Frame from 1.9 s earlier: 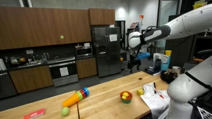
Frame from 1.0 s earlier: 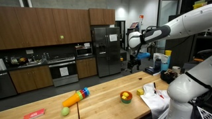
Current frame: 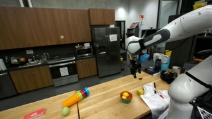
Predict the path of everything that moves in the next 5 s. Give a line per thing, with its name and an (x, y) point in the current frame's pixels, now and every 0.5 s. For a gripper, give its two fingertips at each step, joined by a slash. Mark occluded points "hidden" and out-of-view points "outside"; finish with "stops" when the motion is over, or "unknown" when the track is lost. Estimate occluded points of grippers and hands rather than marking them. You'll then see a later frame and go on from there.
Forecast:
gripper: (140, 74)/(136, 78) (140, 74)/(136, 79) (141, 75)/(137, 80) (147, 78)/(142, 82) (151, 75)/(145, 79) (151, 77)/(145, 80) (149, 83)/(143, 86) (148, 85)/(143, 89) (147, 87)/(141, 91) (145, 88)/(139, 91) (143, 87)/(138, 91)

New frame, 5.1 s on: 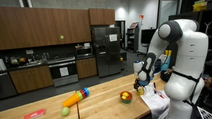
yellow block: (140, 92) (141, 92) (141, 92) (138, 91) (134, 86) (132, 83) (131, 80) (129, 79) (128, 81) (127, 82) (125, 85)
gripper: (143, 87)/(137, 91) (144, 89)/(138, 92) (143, 90)/(140, 92) (139, 90)/(135, 92) (135, 84)/(132, 86) (134, 81)/(131, 84) (132, 78)/(129, 80) (130, 78)/(127, 80) (129, 79)/(126, 81) (128, 80)/(126, 83) (126, 83)/(124, 86)

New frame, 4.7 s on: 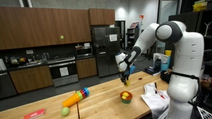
yellow block: (127, 83) (123, 87) (126, 85) (128, 82) (131, 80) (135, 80) (138, 80) (141, 82) (143, 83) (140, 83) (137, 81)
gripper: (128, 81)/(126, 84) (125, 85)/(122, 88) (124, 84)/(122, 87) (127, 81)/(124, 84) (133, 79)/(129, 80) (137, 80)/(133, 80) (141, 79)/(137, 79) (144, 81)/(139, 81) (146, 82)/(141, 83) (142, 82)/(138, 82) (138, 80)/(134, 81)

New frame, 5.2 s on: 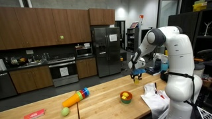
gripper: (139, 80)/(134, 81) (140, 81)/(136, 81) (142, 83)/(138, 84) (142, 83)/(138, 84) (143, 81)/(137, 82) (144, 76)/(138, 79) (146, 75)/(140, 79) (146, 76)/(140, 79) (152, 76)/(144, 78) (155, 77)/(146, 78) (155, 77)/(146, 78)

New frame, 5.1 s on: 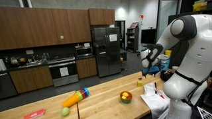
gripper: (155, 77)/(146, 78) (154, 82)/(145, 82) (157, 80)/(149, 78) (160, 86)/(152, 84) (165, 88)/(156, 88) (161, 85)/(154, 87) (152, 87)/(145, 89) (154, 90)/(147, 91) (154, 88)/(146, 89) (151, 85)/(143, 86) (157, 88)/(148, 89)

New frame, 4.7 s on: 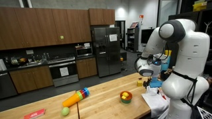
gripper: (154, 87)/(145, 88) (157, 88)/(148, 89) (157, 88)/(148, 89) (157, 86)/(150, 89) (161, 86)/(155, 90) (168, 88)/(162, 91) (168, 86)/(160, 88) (166, 83)/(159, 85) (163, 83)/(156, 84) (158, 84)/(151, 85) (162, 88)/(155, 89)

